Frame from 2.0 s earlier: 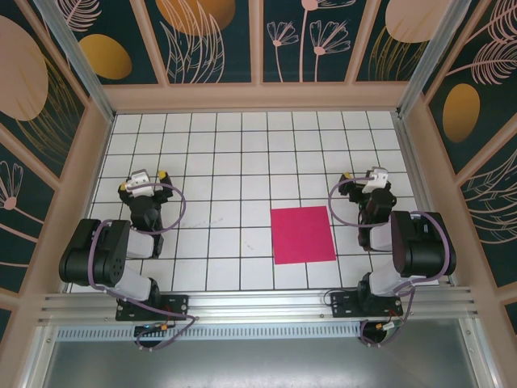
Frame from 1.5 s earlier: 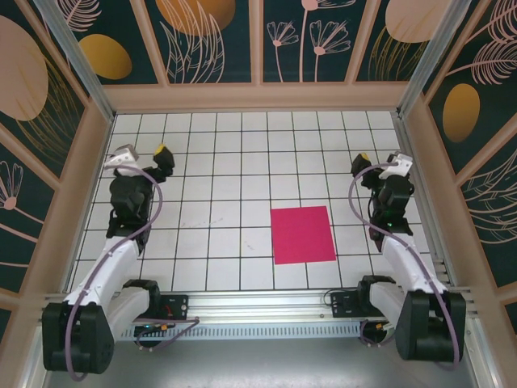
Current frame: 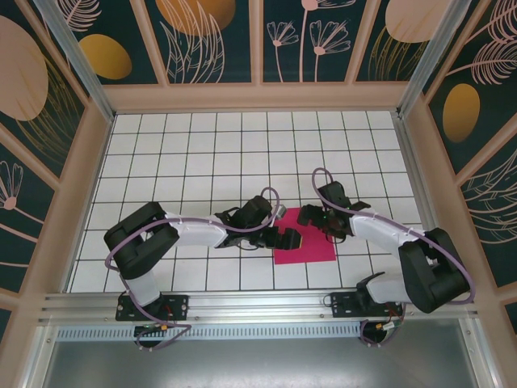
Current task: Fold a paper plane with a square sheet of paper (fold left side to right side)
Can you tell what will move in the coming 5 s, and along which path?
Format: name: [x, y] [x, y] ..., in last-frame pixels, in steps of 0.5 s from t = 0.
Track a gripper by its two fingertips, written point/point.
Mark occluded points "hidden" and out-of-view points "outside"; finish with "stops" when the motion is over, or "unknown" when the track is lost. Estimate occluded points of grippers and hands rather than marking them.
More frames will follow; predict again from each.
red square paper sheet: [303, 234] [298, 234] [293, 234] [291, 210] [290, 180] [281, 175] [275, 186] [269, 201] [266, 198] [266, 196] [273, 196]
robot's left gripper: [280, 243]/[300, 244] [280, 243]/[300, 244] [274, 241]/[295, 242] [244, 202]/[261, 199] [251, 184]/[262, 184] [260, 174]/[262, 176] [260, 189]/[260, 189] [249, 206]/[249, 206] [246, 199]/[247, 199] [245, 195]/[254, 194] [255, 188]/[267, 184]
robot's right gripper: [303, 220]/[328, 228] [294, 224]/[316, 230] [296, 229]/[306, 232] [299, 208]/[303, 210] [296, 171]/[297, 171] [282, 163]/[282, 161] [292, 163]/[305, 166] [291, 197]/[307, 203] [276, 189]/[290, 196] stops

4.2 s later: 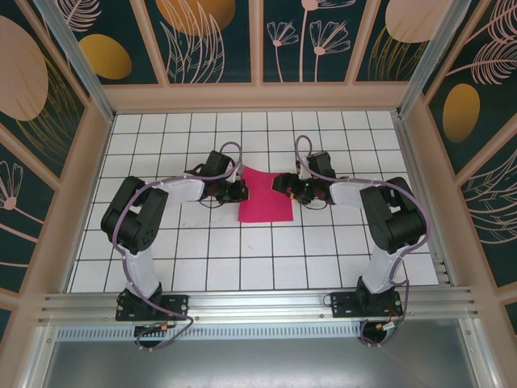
red square paper sheet: [266, 196] [267, 196] [277, 196] stops
robot's left gripper: [247, 197]/[247, 197] [248, 193]/[260, 190] [259, 188]/[270, 183] [265, 191]/[275, 187] [266, 194]/[273, 191] [266, 194]/[272, 191] [256, 190]/[267, 188] [259, 191]/[270, 189] [263, 192]/[271, 190] stops
robot's right gripper: [273, 187]/[287, 194] [272, 188]/[287, 195] [272, 187]/[287, 195] [274, 186]/[288, 194] [286, 181]/[295, 189] [277, 187]/[282, 193] [283, 185]/[283, 185] [287, 188]/[287, 189] [287, 188]/[290, 190] [305, 182]/[312, 186] [307, 191]/[315, 195]

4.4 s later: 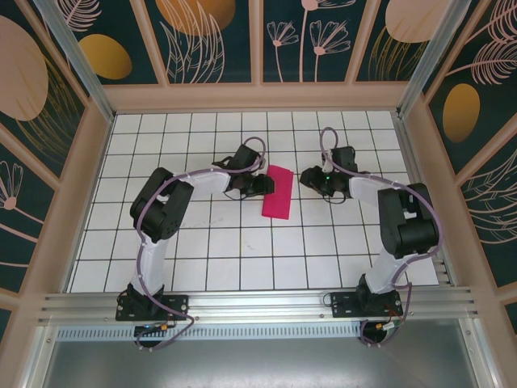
robot's right gripper: [301, 180]/[308, 184] [307, 190]/[315, 194] [307, 192]/[315, 196] [307, 192]/[315, 196] [305, 192]/[313, 197] [300, 194]/[308, 198] [294, 190]/[301, 194] [302, 177]/[309, 181] [300, 178]/[307, 183] [296, 183]/[303, 187] [289, 185]/[294, 188]

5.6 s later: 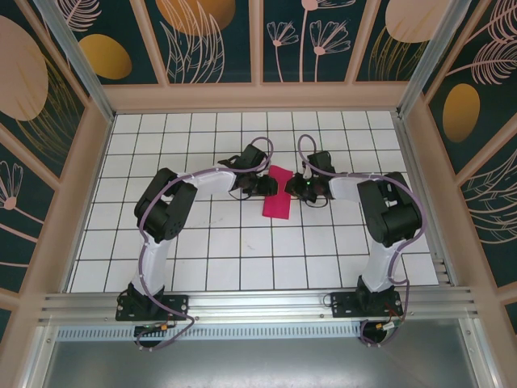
robot's left gripper: [264, 192]/[274, 192] [255, 188]/[268, 187] [272, 188]/[279, 187] [267, 196]/[273, 195] [259, 198]/[265, 197] [267, 186]/[272, 185] [272, 185]/[277, 184] [269, 186]/[274, 185] [260, 181]/[266, 180] [271, 190]/[277, 189] [270, 193]/[275, 192]

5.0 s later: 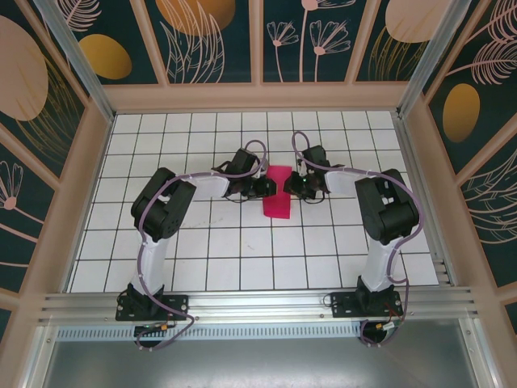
robot's left gripper: [270, 193]/[275, 192] [270, 193]/[275, 192] [269, 193]/[276, 193] [269, 194]/[276, 193] [270, 197]/[276, 197] [270, 205]/[276, 206] [272, 211]/[278, 212] [271, 219]/[278, 221] [268, 205]/[274, 206] stops
robot's right gripper: [286, 190]/[290, 192] [282, 175]/[285, 176] [280, 179]/[283, 181] [280, 179]/[283, 181] [280, 179]/[283, 181] [280, 179]/[283, 181] [280, 180]/[283, 181] [280, 180]/[283, 181] [280, 180]/[283, 181] [280, 179]/[283, 181] [281, 166]/[291, 169]

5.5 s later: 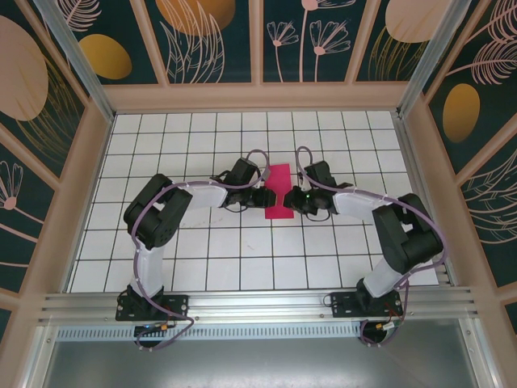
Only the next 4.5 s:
robot's left gripper: [269, 202]/[275, 202] [272, 196]/[279, 196] [271, 190]/[278, 189] [269, 186]/[277, 185] [265, 174]/[272, 173] [264, 170]/[272, 168] [252, 153]/[260, 151] [256, 176]/[264, 174] [263, 184]/[270, 182] [263, 185]/[269, 183]
robot's right gripper: [285, 204]/[288, 205] [285, 208]/[289, 209] [286, 208]/[289, 209] [285, 208]/[289, 209] [285, 208]/[289, 209] [285, 208]/[288, 209] [283, 206]/[287, 208] [290, 185]/[303, 189] [291, 192]/[308, 197] [291, 188]/[307, 194]

